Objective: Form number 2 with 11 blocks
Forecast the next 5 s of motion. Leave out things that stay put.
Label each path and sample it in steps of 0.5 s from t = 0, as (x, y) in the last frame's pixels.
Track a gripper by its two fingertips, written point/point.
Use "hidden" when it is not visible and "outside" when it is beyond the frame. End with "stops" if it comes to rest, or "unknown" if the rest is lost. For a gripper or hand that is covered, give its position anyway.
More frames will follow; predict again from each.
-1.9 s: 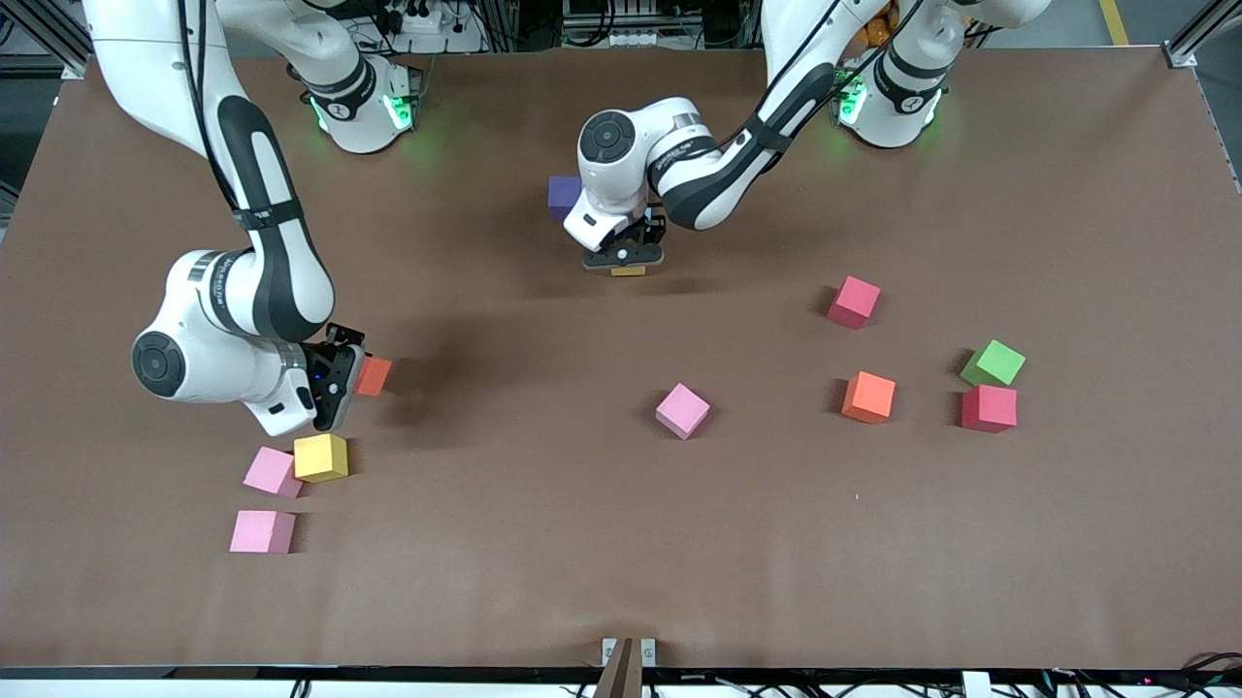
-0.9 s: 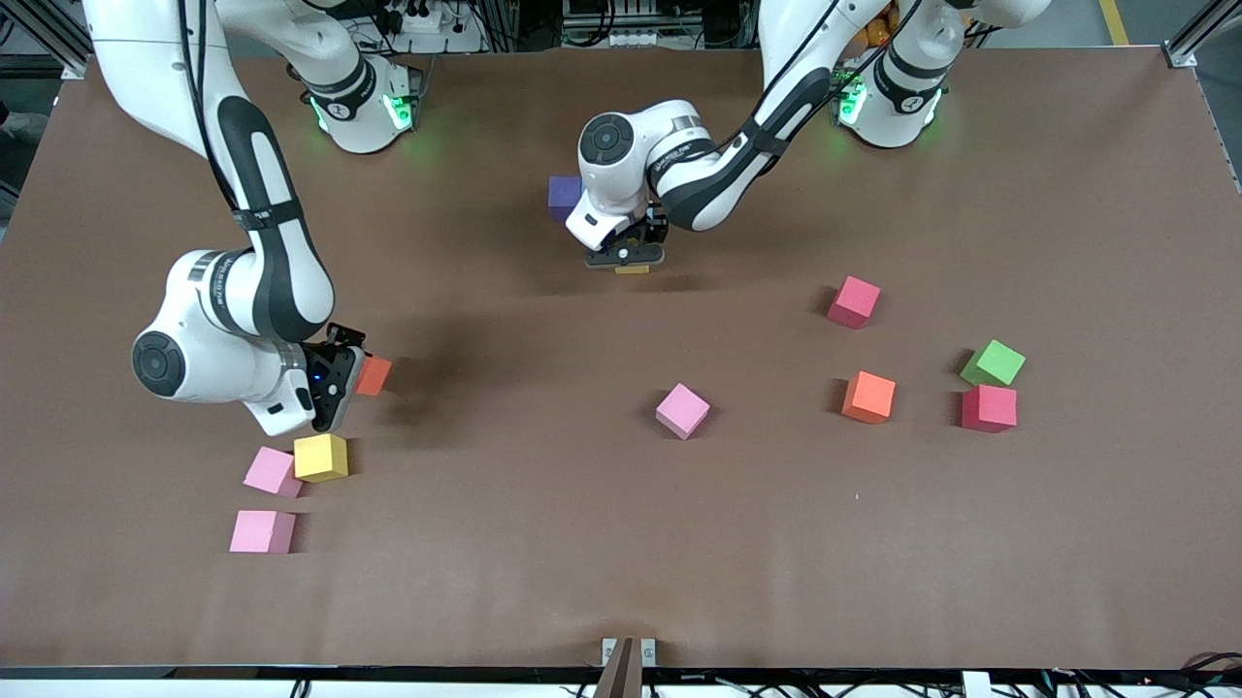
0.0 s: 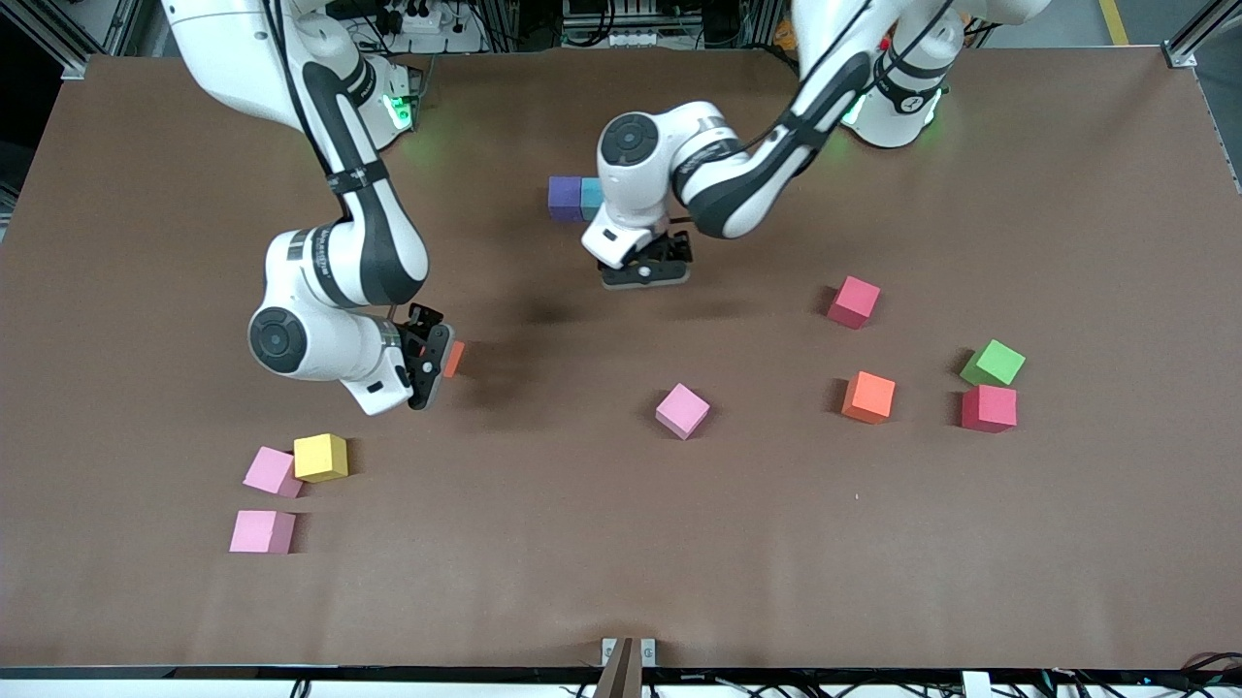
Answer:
orange block: (446, 359) hidden hidden (565, 285) (577, 269) (587, 257) (592, 252) stops
robot's left gripper: (618, 273)/(668, 268) (682, 321)/(738, 312) (775, 356)/(832, 345) (847, 350)/(908, 355) (866, 341)/(922, 355) (863, 331)/(918, 347) (835, 310)/(886, 329) (828, 298)/(877, 319) (830, 288)/(877, 308) (834, 287)/(882, 306) (837, 294)/(872, 308)
robot's right gripper: (432, 368)/(442, 337) (456, 362)/(468, 331) (512, 347)/(521, 316) (554, 308)/(557, 280) (580, 278)/(581, 250) (586, 268)/(588, 242) (592, 262)/(595, 235) (592, 264)/(596, 238) (597, 263)/(601, 237) (598, 264)/(603, 237) (604, 269)/(614, 227)

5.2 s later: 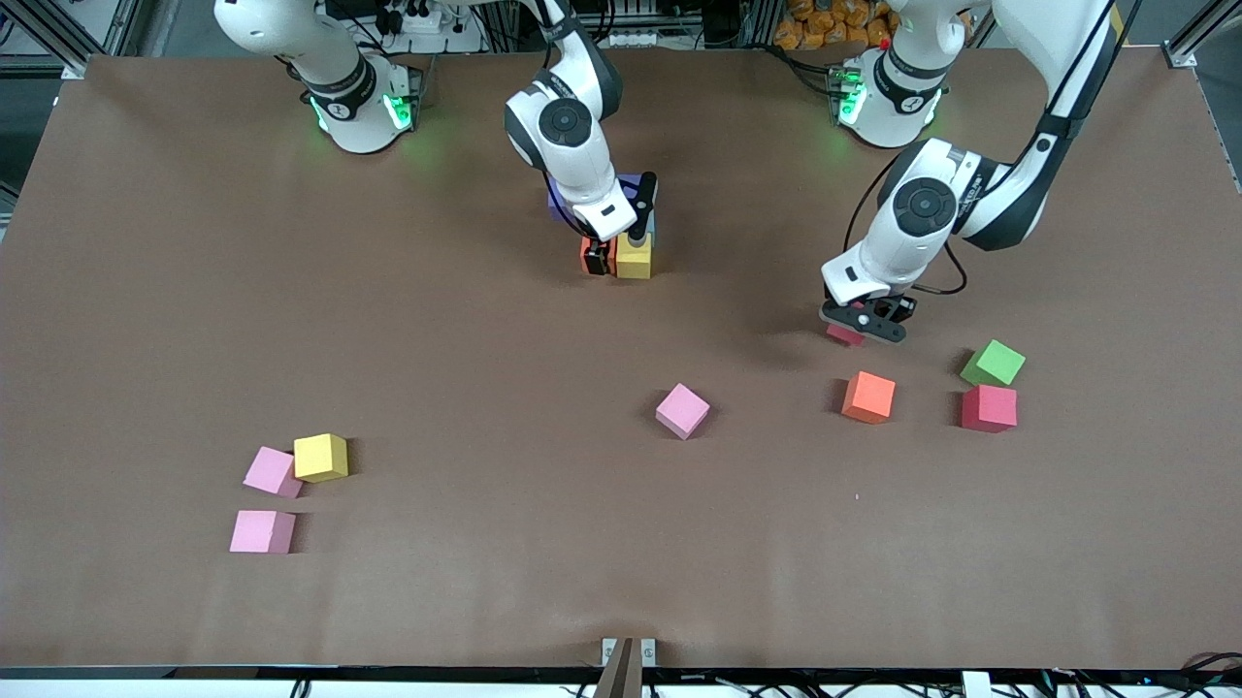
red block: (848, 324) (812, 326) (760, 294) (717, 259) (634, 220) (580, 230) (568, 231) (565, 232) stops
robot's left gripper: (840, 310)/(871, 321) (805, 313)/(837, 325) (746, 274)/(781, 286) (702, 236)/(735, 252) (625, 199)/(651, 220) (569, 211)/(588, 231) (560, 211)/(571, 233) (561, 217)/(568, 242) (558, 215)/(563, 240) stops
robot's right gripper: (606, 270)/(616, 228) (599, 273)/(610, 229) (541, 305)/(562, 257) (393, 387)/(429, 340) (284, 427)/(326, 381) (296, 468)/(308, 413) (303, 501)/(302, 447) (316, 480)/(314, 427) (321, 475)/(320, 423) (320, 479)/(319, 430) (322, 475)/(321, 436)

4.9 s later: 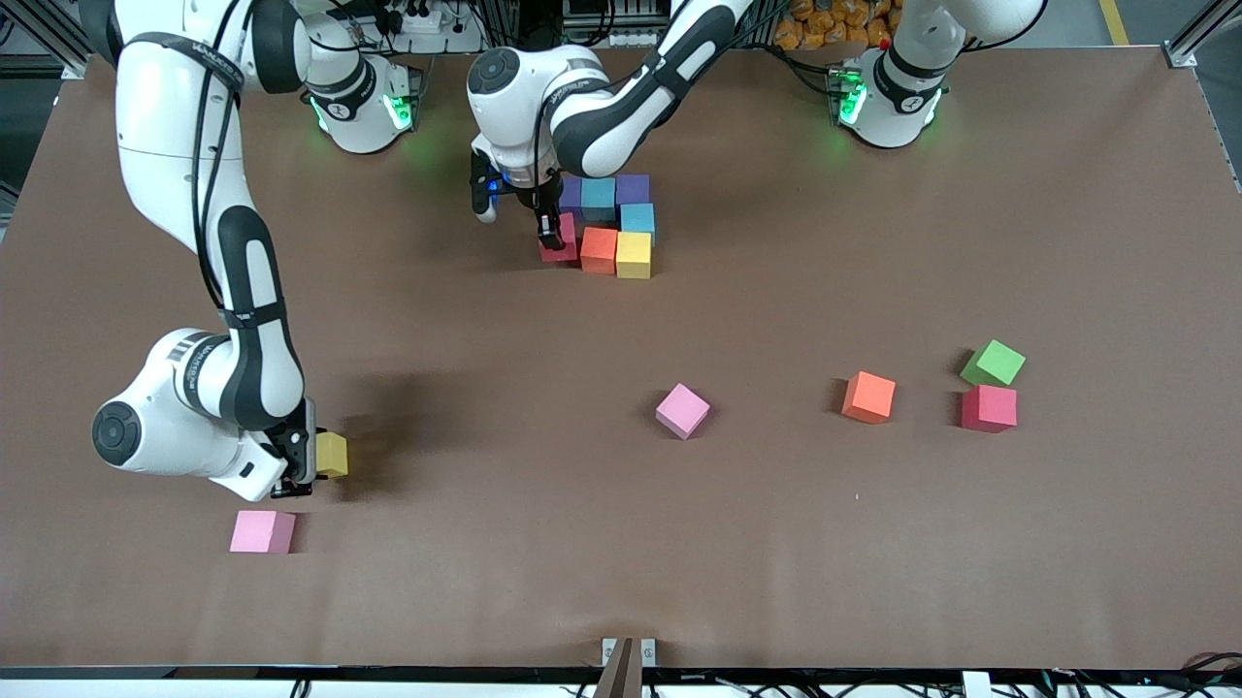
yellow block: (322, 456) (322, 456) (328, 458) (340, 460) (355, 461) (371, 455) (378, 447) (378, 442) (378, 436) (394, 425) hidden
robot's left gripper: (555, 221)/(557, 246) (558, 224)/(560, 249) (558, 221)/(560, 245) (564, 226)/(563, 250) (565, 228)/(565, 252) (566, 228)/(565, 253) (565, 239)/(564, 263) (565, 243)/(564, 268) (548, 223)/(553, 261) (575, 182)/(593, 222) (741, 260)/(792, 299)
robot's right gripper: (321, 477)/(320, 433) (322, 473)/(322, 440) (324, 472)/(324, 442) (335, 475)/(337, 444) (348, 479)/(353, 448) (364, 467)/(371, 436) (367, 458)/(377, 427) (367, 454)/(377, 423) (366, 450)/(376, 419) (382, 437)/(395, 408) (423, 423)/(443, 396)

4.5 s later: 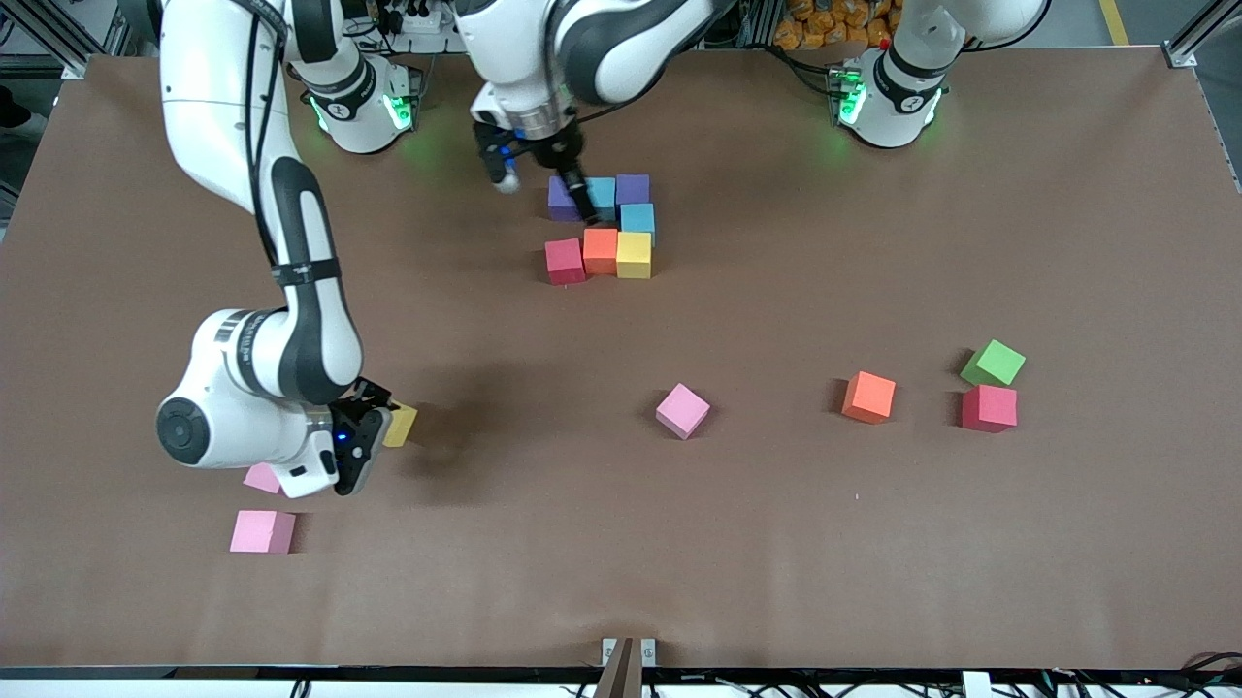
yellow block: (394, 425) hidden hidden (499, 363) (529, 344) (550, 323) (558, 310) (560, 305) (564, 300) stops
robot's left gripper: (571, 184)/(588, 224) (731, 255)/(781, 294) (853, 343)/(916, 377) (883, 374)/(947, 390) (855, 371)/(914, 381) (847, 379)/(904, 389) (843, 385)/(898, 395) (851, 389)/(906, 400) (850, 392)/(902, 402) (856, 396)/(888, 402) (848, 400)/(879, 407)
robot's right gripper: (380, 437)/(393, 408) (423, 423)/(442, 397) (448, 398)/(473, 375) (479, 367)/(507, 350) (514, 346)/(544, 335) (534, 322)/(562, 314) (545, 309)/(572, 303) (546, 305)/(574, 302) (550, 300)/(577, 297) stops

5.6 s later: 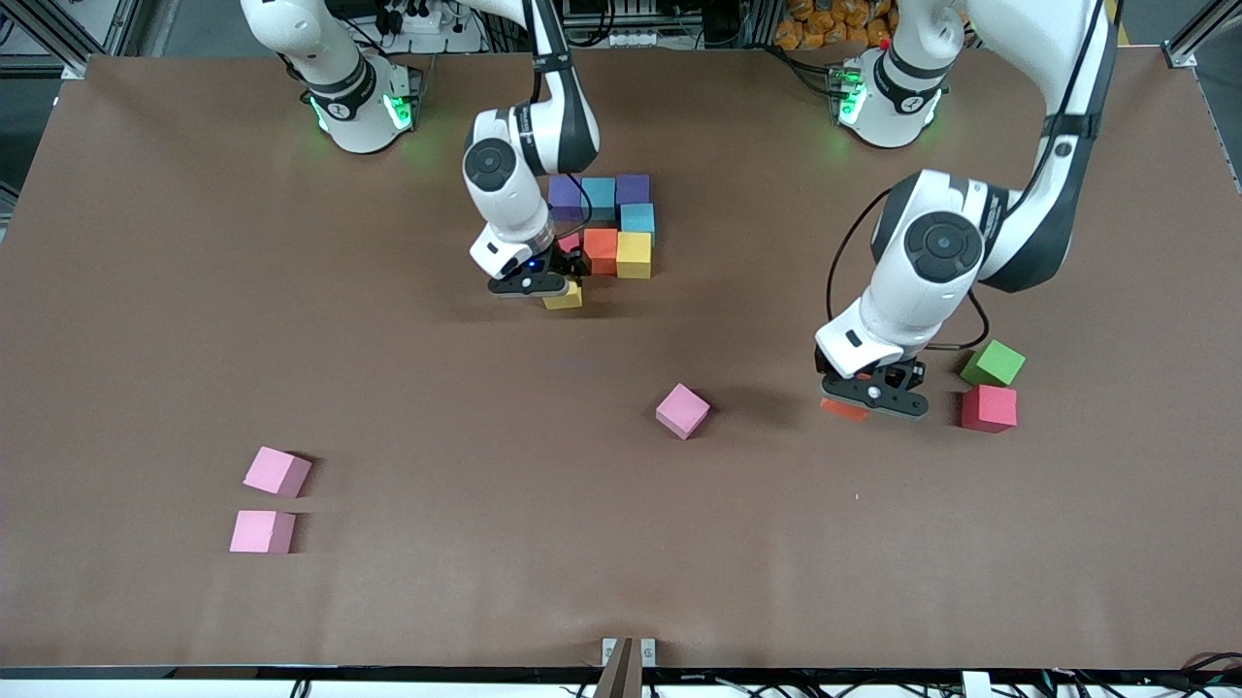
orange block: (848, 396) (810, 389) (767, 386) (724, 383) (674, 374) (604, 354) (583, 346) (575, 340) (571, 336) (567, 332) (562, 327)
robot's left gripper: (834, 385)/(868, 394) (797, 376)/(833, 385) (779, 372)/(814, 380) (727, 371)/(762, 377) (655, 361)/(690, 366) (589, 341)/(621, 345) (560, 336)/(591, 337) (552, 334)/(583, 335) (551, 331)/(581, 332) stops
robot's right gripper: (533, 283)/(579, 281) (521, 282)/(568, 284) (534, 281)/(579, 285) (472, 336)/(520, 331) (369, 393)/(419, 371) (278, 436)/(323, 400) (243, 487)/(279, 440) (248, 500)/(281, 452) (264, 498)/(293, 450) (272, 501)/(291, 467) (261, 508)/(288, 458)

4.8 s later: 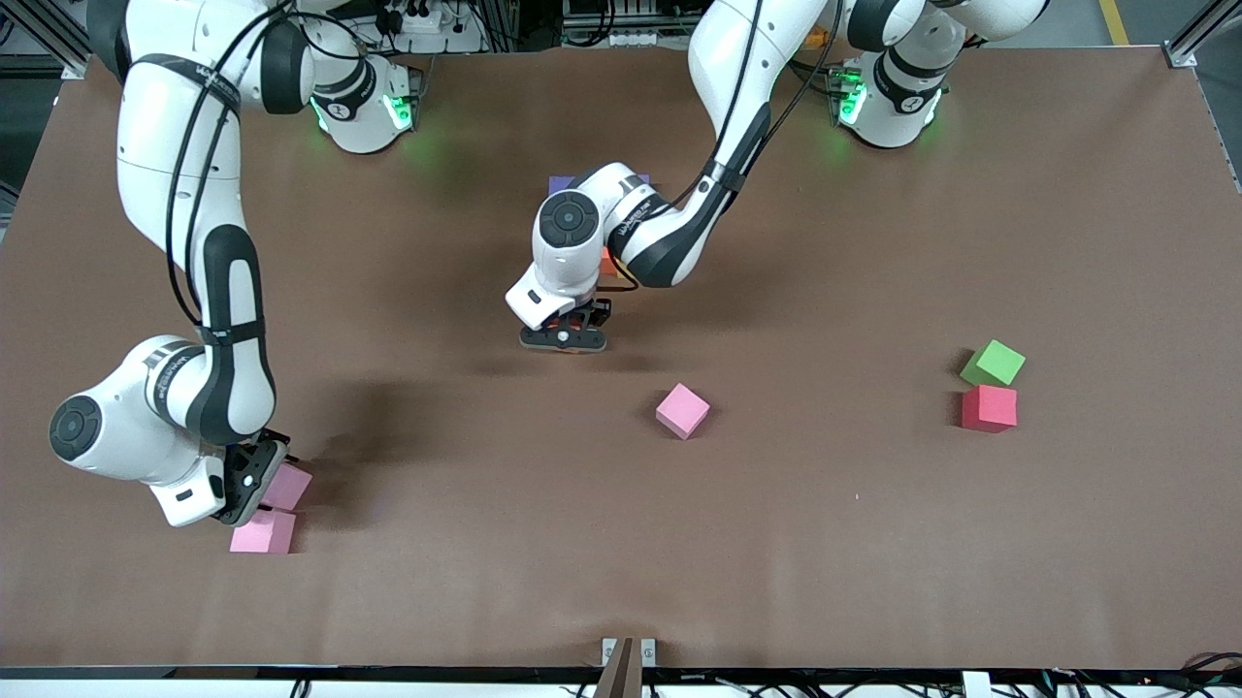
pink block: (281, 485) (283, 485) (305, 483) (327, 482) (340, 481) (340, 478) (340, 475) (355, 466) (414, 443) (477, 421) hidden
robot's left gripper: (549, 325)/(578, 327) (546, 320)/(575, 322) (547, 319)/(575, 321) (546, 318)/(574, 321) (543, 316)/(572, 318) (543, 315)/(572, 317) (532, 309)/(581, 312) (536, 311)/(588, 311) (649, 310)/(713, 304) (828, 341)/(897, 351) (880, 369)/(947, 385)
robot's right gripper: (267, 506)/(291, 462) (262, 506)/(287, 460) (285, 501)/(301, 470) (319, 497)/(336, 465) (326, 493)/(343, 462) (325, 489)/(342, 458) (325, 488)/(342, 458) (328, 486)/(344, 455) (400, 461)/(412, 428) (513, 417)/(518, 382) (579, 365)/(583, 332)

